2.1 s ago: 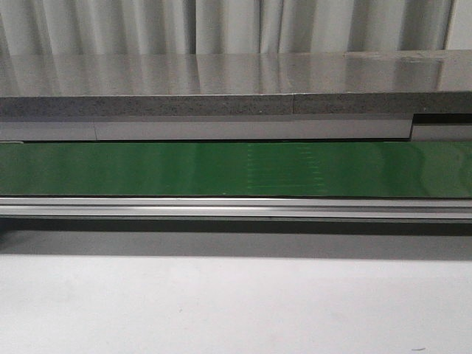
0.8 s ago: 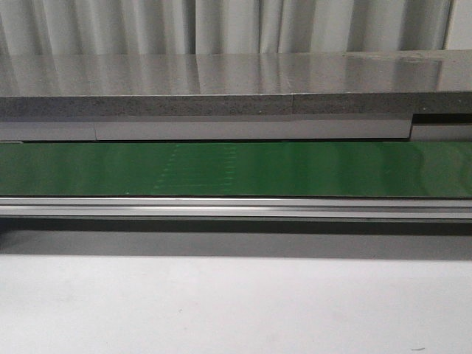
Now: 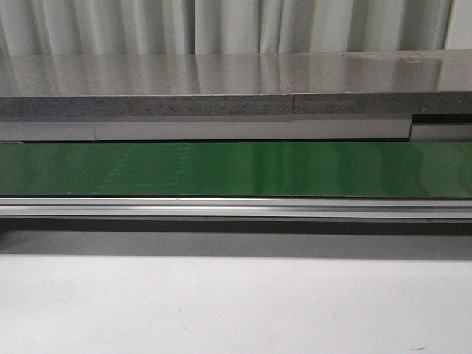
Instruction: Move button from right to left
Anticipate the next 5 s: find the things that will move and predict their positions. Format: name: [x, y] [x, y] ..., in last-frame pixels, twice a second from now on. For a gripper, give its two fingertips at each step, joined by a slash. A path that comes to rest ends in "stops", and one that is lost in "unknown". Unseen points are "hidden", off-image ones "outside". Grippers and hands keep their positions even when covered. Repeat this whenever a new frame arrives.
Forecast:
yellow mushroom push button: hidden hidden [460, 156] [431, 156] [394, 156] [357, 156] [321, 156] [287, 156] [255, 156] [222, 156] [186, 157]

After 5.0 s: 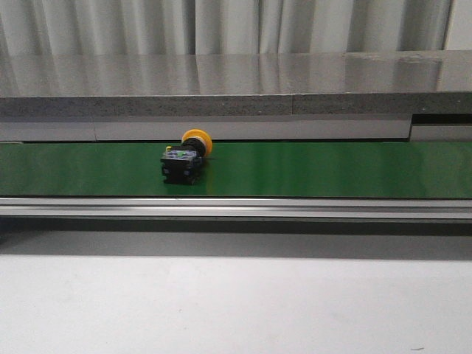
yellow mushroom push button: [186, 157] [153, 157] [120, 157] [87, 157] [73, 152] [70, 145] hidden hidden hidden hidden hidden
black gripper: outside outside [5, 106]/[80, 105] [17, 137]/[90, 137] [33, 160]/[89, 160] [44, 162]/[78, 163] outside outside outside outside outside

